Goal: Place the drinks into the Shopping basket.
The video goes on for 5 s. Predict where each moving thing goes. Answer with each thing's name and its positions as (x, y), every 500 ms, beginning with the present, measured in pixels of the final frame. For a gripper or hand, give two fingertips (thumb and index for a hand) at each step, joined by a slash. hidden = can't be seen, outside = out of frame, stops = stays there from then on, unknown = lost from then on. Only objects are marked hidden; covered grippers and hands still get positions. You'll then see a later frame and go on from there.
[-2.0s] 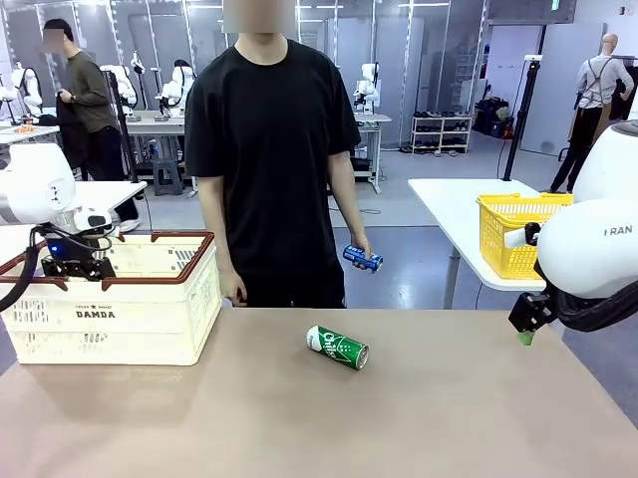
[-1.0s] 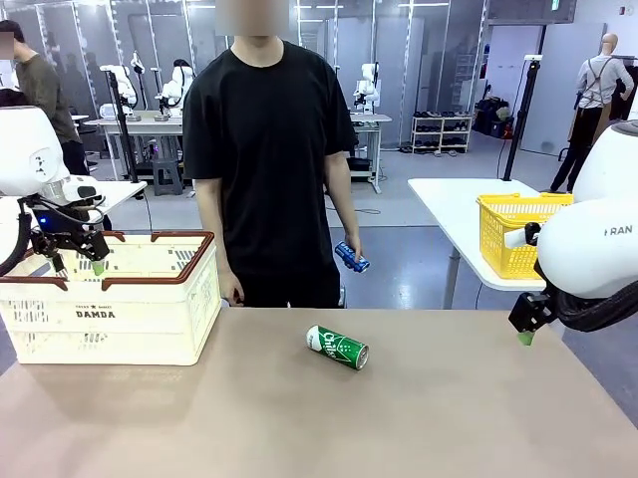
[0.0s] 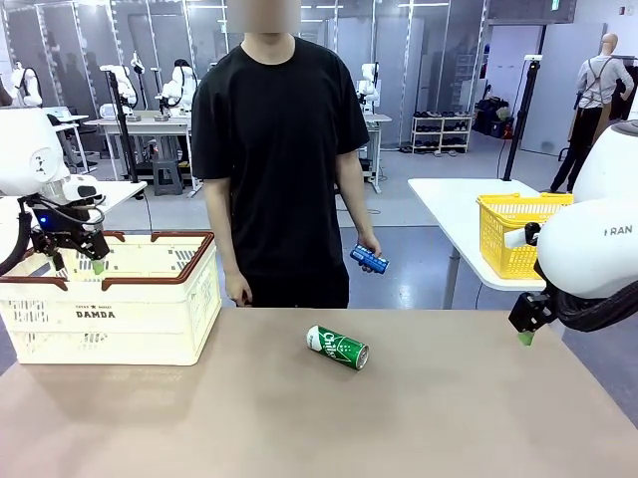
blue drink can: (369, 259) (383, 251) (396, 238) (405, 239) (413, 243) (415, 245) (424, 269) (438, 303) (458, 352) stops
hand on the left: (251, 300)/(244, 307) (257, 300)/(250, 307) (267, 299)/(261, 307) (274, 300)/(266, 308) (278, 301)/(269, 309) (278, 301)/(269, 309) (276, 300)/(267, 308) (272, 298)/(265, 305) (269, 291)/(266, 298) (295, 299)/(288, 306) (326, 304)/(317, 312)
hand on the right: (377, 256)/(373, 272) (389, 244)/(391, 264) (398, 228)/(407, 251) (408, 228)/(419, 251) (416, 232)/(426, 255) (418, 234)/(428, 257) (420, 261)/(438, 281) (424, 297)/(452, 315) (442, 345)/(475, 362) (417, 294)/(430, 306) (409, 261)/(412, 269)
robot's left gripper: (98, 273)/(63, 269) (92, 238)/(65, 225) (68, 267)/(73, 242) (40, 307)/(63, 276) (44, 307)/(67, 276) (115, 273)/(147, 243) (227, 253)/(265, 232) (278, 275)/(318, 259) (283, 283)/(322, 267) (249, 270)/(290, 252) (232, 288)/(273, 269)

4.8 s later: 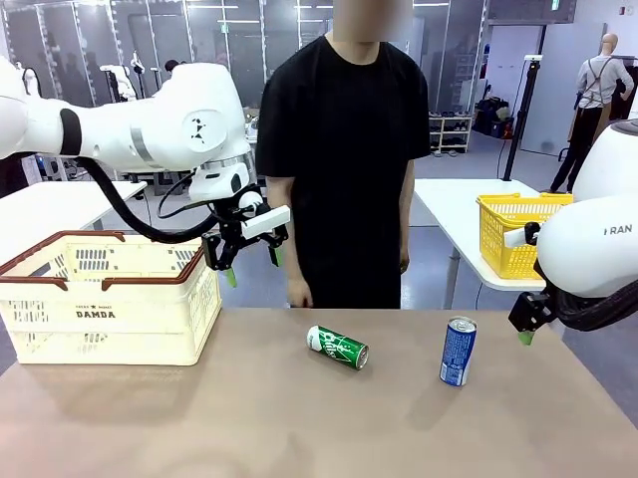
blue drink can: hidden hidden hidden hidden (522, 169) (437, 214) (365, 245) (348, 253) (345, 256) (346, 256) hidden
hand on the left: (310, 304)/(301, 312) (351, 305)/(340, 312) (334, 304)/(324, 312) (305, 302)/(296, 309) (290, 298)/(284, 305) (277, 294)/(272, 302) (261, 291)/(256, 299) (248, 290)/(244, 298) (241, 290)/(237, 298) stops
hand on the right: (402, 264)/(403, 273) (421, 256)/(426, 264) (543, 191)/(558, 194) (546, 223)/(564, 228) (525, 167)/(535, 186) (439, 207)/(448, 223) (371, 249)/(379, 256) (353, 257)/(361, 263) (348, 258)/(357, 264) stops
robot's left gripper: (236, 284)/(277, 266) (230, 288)/(270, 268) (233, 289)/(273, 269) (233, 289)/(274, 269) (270, 290)/(309, 271) (294, 308)/(326, 291) (305, 325)/(335, 307) (305, 325)/(336, 308) (310, 336)/(340, 319) (322, 352)/(348, 334) (329, 360)/(353, 341)

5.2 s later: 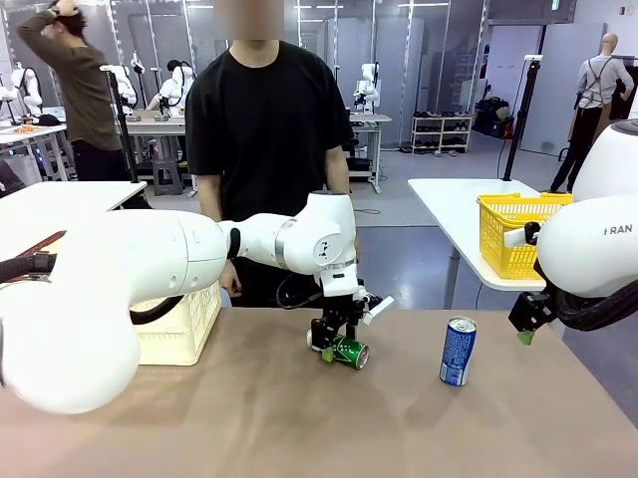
green soda can: (337, 347) (339, 348) (340, 349) (333, 300) (316, 261) (311, 255) (301, 250) (260, 240) (194, 240) (129, 240) (130, 258)
blue drink can: hidden (349, 253) hidden (277, 260) (256, 283) (253, 295) (269, 296) (285, 296) (295, 296) (304, 295) (295, 293)
hand on the left: (240, 289)/(236, 297) (244, 290)/(240, 297) (295, 264)/(288, 273) (283, 265)/(280, 278) (262, 280)/(253, 294) (258, 287)/(248, 303) (273, 288)/(264, 303) (289, 288)/(280, 303) (299, 288)/(288, 303) (309, 288)/(296, 303) (301, 286)/(286, 301)
hand on the right: (347, 256)/(354, 263) (354, 250)/(361, 264) (311, 259)/(314, 271) (332, 256)/(336, 267) (342, 252)/(346, 262) (352, 254)/(356, 264) (369, 253)/(372, 263) (388, 259)/(390, 270) (403, 267)/(402, 279) (418, 275)/(415, 288) (413, 277)/(411, 288)
robot's left gripper: (331, 360)/(351, 344) (337, 357)/(345, 350) (335, 359)/(349, 347) (331, 320)/(348, 309) (309, 268)/(327, 257) (304, 267)/(323, 257) (302, 269)/(320, 258) (251, 235)/(264, 222) (173, 243)/(182, 228) (133, 253)/(139, 237) (132, 272)/(138, 257)

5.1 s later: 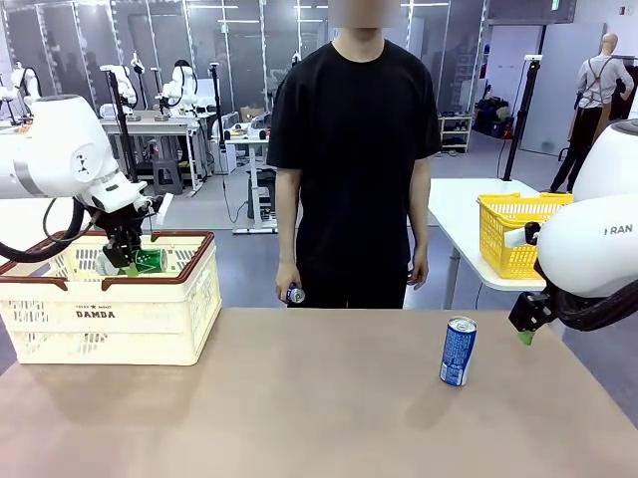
green soda can: (131, 262) (138, 267) (141, 275) (142, 284) (142, 292) (143, 301) (141, 306) (143, 311) (146, 316) stops
robot's left gripper: (133, 275)/(140, 260) (140, 281)/(147, 266) (141, 285)/(148, 270) (147, 300)/(155, 286) (149, 306)/(154, 293) (144, 308)/(149, 296) (140, 311)/(146, 299) (143, 315)/(149, 304) (147, 322)/(153, 311) (149, 327)/(155, 316) (148, 328)/(156, 315)

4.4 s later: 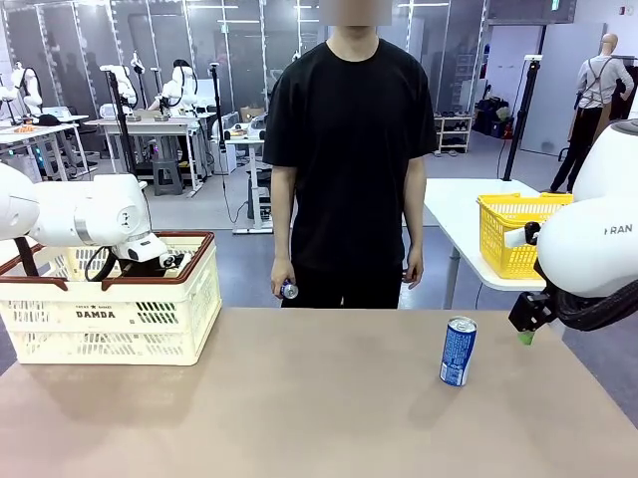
robot's left gripper: (149, 327)/(155, 315) (149, 328)/(155, 316) (145, 328)/(155, 311) (144, 316)/(154, 298) (143, 307)/(153, 288) (144, 310)/(154, 291) (134, 277)/(146, 257) (114, 261)/(130, 237) (80, 306)/(109, 278) (61, 348)/(98, 317) (63, 349)/(100, 319)

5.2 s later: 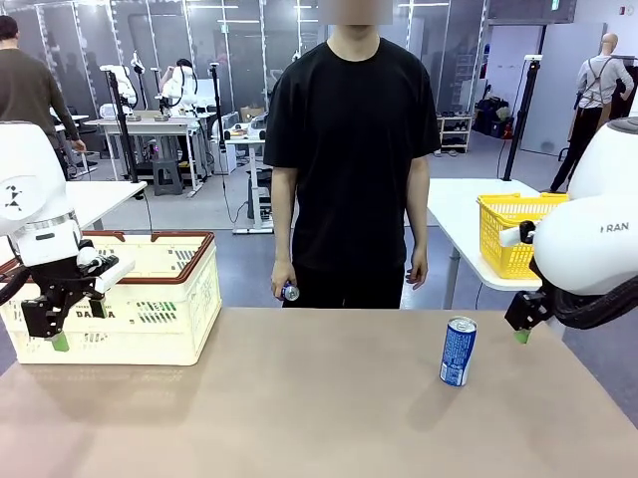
blue drink can: (458, 352) (458, 352) (458, 352) (458, 352) (458, 352) (458, 352) (457, 350) (452, 343) (447, 336) (432, 327) (373, 310)
robot's right gripper: (569, 325)/(520, 337) (510, 289)/(471, 303) (497, 286)/(459, 299) (490, 296)/(452, 309) (483, 319)/(447, 331) (480, 330)/(445, 342) (475, 332)/(445, 343) (469, 337)/(451, 344) (470, 336)/(449, 343) (444, 304)/(424, 314) (384, 291)/(366, 303)

